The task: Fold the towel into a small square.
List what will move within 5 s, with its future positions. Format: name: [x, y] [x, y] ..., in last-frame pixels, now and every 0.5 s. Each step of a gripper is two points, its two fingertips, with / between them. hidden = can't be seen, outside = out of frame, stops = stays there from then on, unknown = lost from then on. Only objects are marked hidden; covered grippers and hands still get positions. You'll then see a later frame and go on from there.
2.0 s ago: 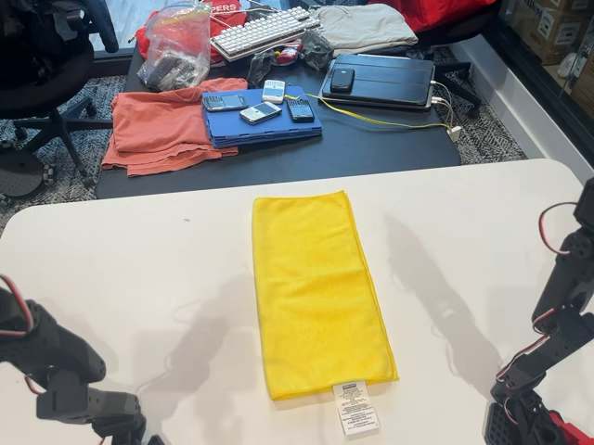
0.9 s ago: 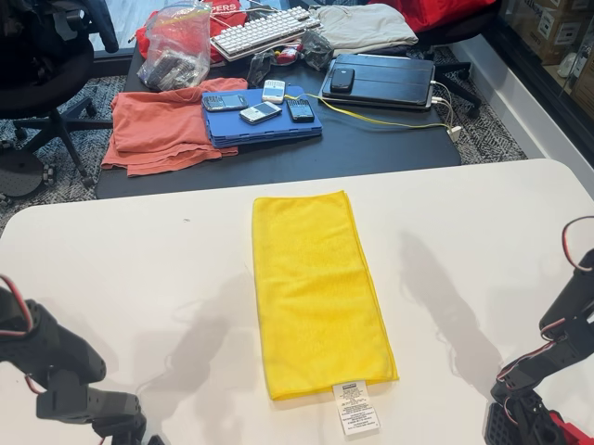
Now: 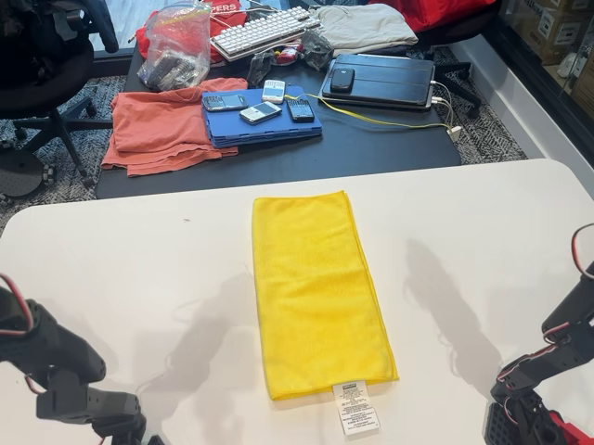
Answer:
left gripper: outside outside outside outside outside [54, 92]/[37, 68] [128, 177]/[130, 144] [180, 253]/[196, 222] [204, 308]/[229, 289] [228, 364]/[262, 356] [246, 387]/[278, 386]
right gripper: outside outside outside outside outside [479, 33]/[474, 63] [457, 116]/[456, 142] [447, 181]/[451, 202] [448, 219]/[458, 236] [449, 257]/[465, 269] [450, 272]/[469, 283]

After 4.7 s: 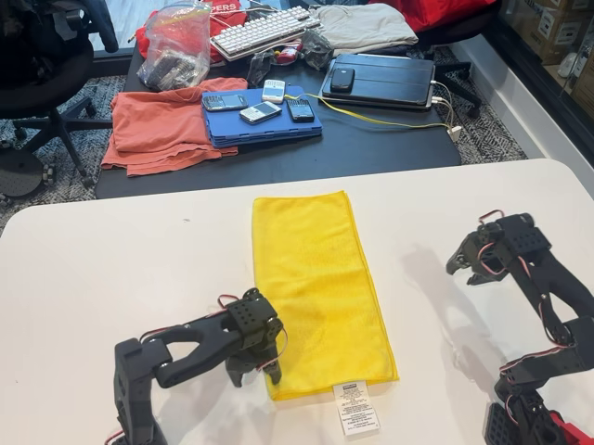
yellow towel: [317, 297] [317, 297] [318, 296] [317, 296] [313, 296] [312, 289] [308, 281] [301, 276] [295, 258] [281, 225] [253, 218]
left gripper: [238, 386]/[276, 383] [252, 388]/[279, 388] [267, 388]/[289, 387] [272, 387]/[288, 385] [265, 380]/[273, 378] [264, 349]/[272, 345] [262, 309]/[270, 302] [259, 279]/[265, 272] [249, 234]/[254, 225] [232, 180]/[236, 168] [213, 159]/[215, 148]
right gripper: [449, 273]/[468, 283] [451, 272]/[469, 283] [453, 272]/[472, 283] [459, 269]/[478, 280] [442, 285]/[462, 292] [405, 306]/[427, 309] [401, 312]/[423, 316] [395, 352]/[411, 350] [378, 347]/[386, 339] [355, 302]/[368, 293] [343, 275]/[356, 273]

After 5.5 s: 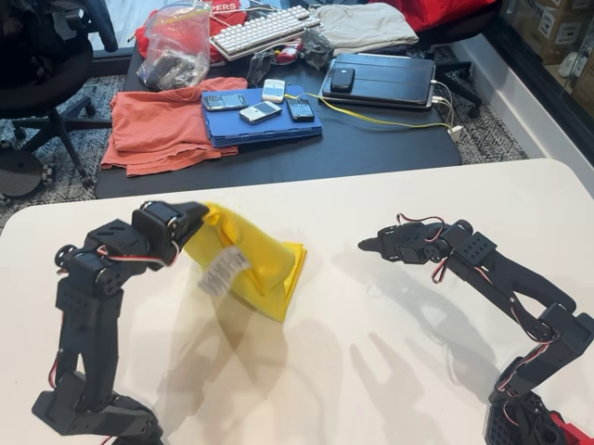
yellow towel: [249, 261] [241, 294] [237, 303] [235, 297] [234, 291] stops
left gripper: [203, 218]/[207, 209] [201, 287]/[206, 279] [201, 299]/[207, 292] [203, 275]/[209, 267] [206, 250]/[211, 242] [190, 231]/[196, 210] [170, 215]/[177, 176] [147, 199]/[152, 146] [110, 189]/[104, 132] stops
right gripper: [359, 245]/[378, 249] [363, 239]/[381, 245] [368, 239]/[386, 243] [375, 241]/[392, 244] [382, 243]/[398, 245] [372, 242]/[388, 243] [358, 239]/[374, 240] [338, 242]/[353, 241] [290, 273]/[303, 259] [265, 274]/[277, 261] [257, 293]/[267, 277]

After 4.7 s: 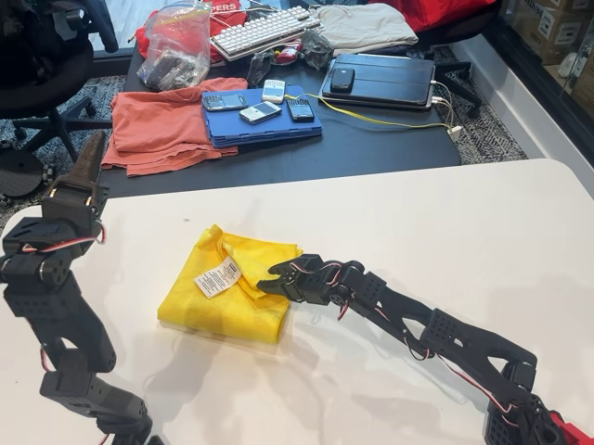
right gripper: [257, 285]/[268, 271] [257, 299]/[266, 282] [262, 297]/[269, 279] [265, 286]/[273, 269] [286, 258]/[289, 250] [293, 255]/[305, 237] [292, 258]/[307, 239] [291, 269]/[304, 248] [285, 273]/[298, 251] [278, 274]/[291, 253] [273, 277]/[286, 255]

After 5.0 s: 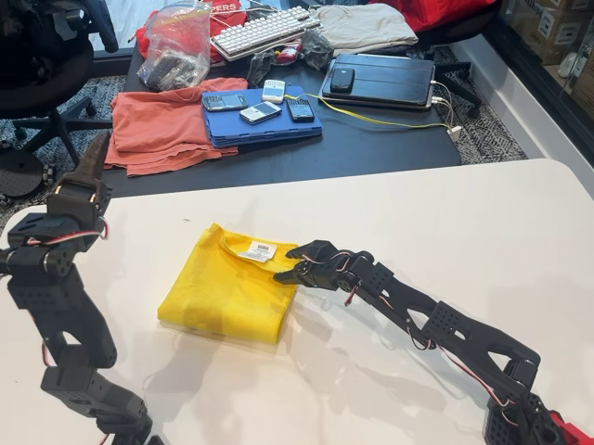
yellow towel: [233, 286] [233, 286] [234, 286] [236, 285] [242, 282] [246, 281] [252, 277] [261, 273] stops
left gripper: [111, 189]/[106, 132] [112, 189]/[108, 132] [114, 189]/[109, 132] [115, 189]/[111, 132] [116, 189]/[114, 132] [115, 189]/[113, 132] [116, 189]/[113, 132] [118, 189]/[117, 132] [121, 189]/[121, 132] [123, 190]/[124, 133] [133, 199]/[138, 143]
right gripper: [273, 277]/[286, 255] [280, 271]/[290, 254] [288, 264]/[294, 254] [295, 260]/[300, 250] [301, 258]/[311, 243] [306, 251]/[320, 233] [312, 235]/[329, 218] [318, 226]/[336, 212] [318, 237]/[337, 229] [318, 233]/[337, 232] [328, 228]/[350, 236]

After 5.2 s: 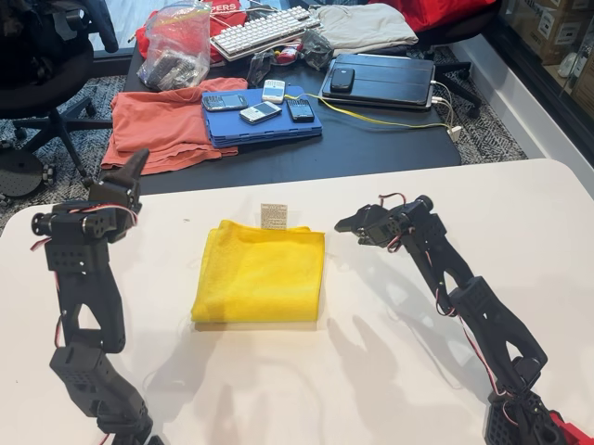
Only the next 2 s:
left gripper: [140, 205]/[146, 149] [173, 217]/[185, 165] [128, 199]/[154, 160] [65, 174]/[106, 151] [2, 148]/[58, 142]
right gripper: [334, 228]/[358, 241] [379, 182]/[398, 202] [408, 148]/[418, 171] [433, 118]/[433, 140] [458, 88]/[448, 110]

